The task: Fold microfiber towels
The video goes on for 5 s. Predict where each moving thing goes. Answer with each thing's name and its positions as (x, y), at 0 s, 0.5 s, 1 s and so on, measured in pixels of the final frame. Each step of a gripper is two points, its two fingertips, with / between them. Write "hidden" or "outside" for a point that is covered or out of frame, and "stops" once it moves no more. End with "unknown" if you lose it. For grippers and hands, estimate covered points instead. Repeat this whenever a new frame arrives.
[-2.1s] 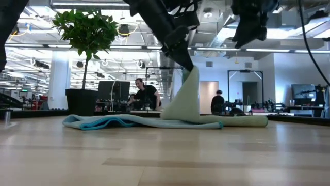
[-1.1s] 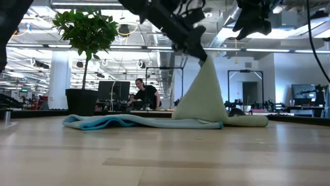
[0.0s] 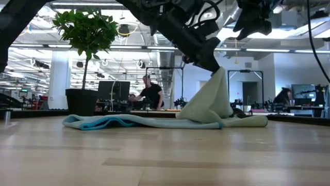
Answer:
green microfiber towel: (217, 106) (221, 109) (224, 111) (226, 115) (225, 117) (225, 117) (225, 118) (225, 118) (226, 112) (238, 100) (281, 84)
light blue microfiber towel: (140, 122) (140, 122) (140, 122) (140, 122) (140, 122) (140, 122) (140, 122) (140, 122) (143, 122) (149, 122) (155, 123)
robot's left gripper: (221, 72)/(221, 72) (221, 72)/(222, 72) (221, 72)/(225, 71) (223, 61)/(228, 61) (193, 16)/(197, 11) outside outside outside outside outside outside
robot's right gripper: (234, 32)/(237, 40) (234, 32)/(237, 40) (234, 32)/(237, 40) (235, 33)/(238, 40) (263, 48)/(252, 55) (254, 97)/(241, 98) (253, 126)/(240, 122) (247, 128)/(241, 125) (244, 121)/(244, 121) (250, 83)/(250, 83) (303, 42)/(301, 43)

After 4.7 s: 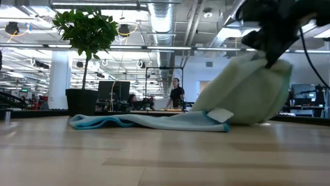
green microfiber towel: (245, 93) (305, 78) (322, 110) hidden hidden hidden hidden hidden hidden hidden hidden
robot's left gripper: outside (175, 1)/outside (175, 1)/outside outside outside outside outside outside outside outside outside
robot's right gripper: (266, 68)/(265, 68) outside outside outside outside outside outside outside outside outside outside

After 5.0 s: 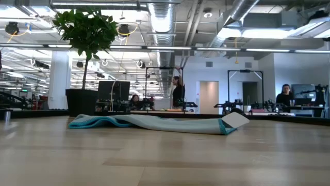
light blue microfiber towel: (156, 123) (156, 123) (156, 123) (156, 123) (156, 123) (156, 123) (156, 123) (156, 123) (161, 122) (181, 117) (200, 113)
robot's left gripper: outside outside (158, 1)/outside outside outside outside outside outside outside outside (149, 20)/(153, 11)
robot's right gripper: outside outside outside (251, 23)/(252, 33) (228, 86)/(232, 90) (220, 110)/(223, 112) (219, 121)/(221, 122) (215, 124)/(218, 125) (216, 127)/(217, 128) (216, 104)/(216, 104) (243, 65)/(243, 65)

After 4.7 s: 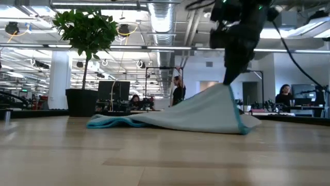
light blue microfiber towel: (190, 115) (207, 111) (225, 108) (235, 106) (235, 106) (235, 106) (235, 106) (235, 106) (227, 101) (207, 86) (194, 76)
robot's left gripper: (153, 0)/outside (159, 33)/(160, 26) (200, 62)/(196, 60) (218, 75)/(212, 75) (226, 73)/(220, 74) (216, 93)/(209, 92) (200, 106)/(193, 106) (198, 115)/(192, 117) (184, 103)/(184, 103) (183, 49)/(182, 49) (169, 44)/(169, 44)
robot's right gripper: (225, 85)/(225, 85) (248, 59)/(248, 59) (254, 53)/(254, 53) (253, 53)/(253, 53) (252, 54)/(252, 54) (253, 54)/(252, 54) (253, 54)/(252, 54) (253, 54)/(252, 54) (252, 51)/(252, 51) (237, 37)/(237, 37) (230, 34)/(230, 34)

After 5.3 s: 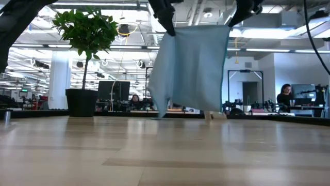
light blue microfiber towel: (189, 70) (200, 76) (216, 80) (223, 85) (227, 93) (230, 103) (232, 111) (233, 123) (233, 125) stops
robot's left gripper: (172, 37)/(172, 37) (181, 32)/(181, 32) (187, 37)/(187, 37) (192, 41)/(192, 41) (179, 57)/(179, 57) (166, 82)/(166, 82) (154, 90)/(157, 83) (158, 76)/(161, 66) (158, 86)/(157, 82) (158, 97)/(157, 93) (150, 103)/(148, 97)
robot's right gripper: (230, 27)/(230, 27) (254, 39)/(254, 39) (273, 33)/(273, 33) (293, 47)/(293, 47) (313, 53)/(313, 53) (329, 89)/(329, 89) outside outside/(329, 83) (328, 82)/(327, 82) stops

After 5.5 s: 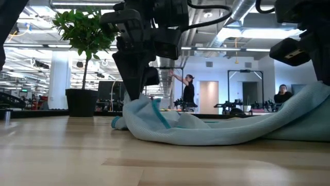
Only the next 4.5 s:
light blue microfiber towel: (229, 126) (217, 110) (206, 101) (196, 92) (186, 83) (174, 90) (162, 96) (150, 103) (149, 109) (148, 112)
robot's left gripper: (135, 101)/(135, 100) (146, 63)/(146, 63) (150, 18)/(150, 18) (145, 23)/(145, 23) (145, 29)/(145, 29) (132, 39)/(132, 39) (119, 57)/(119, 57) (97, 69)/(97, 69) (92, 80)/(93, 80) (92, 85)/(99, 85)
robot's right gripper: (328, 83)/(327, 83) (325, 75)/(324, 76) (263, 34)/(263, 34) (239, 21)/(239, 21) (267, 41)/(267, 41) (307, 64)/(307, 64) (271, 78)/(271, 78) (234, 90)/(233, 90) (231, 94)/(231, 93) (231, 95)/(231, 92)

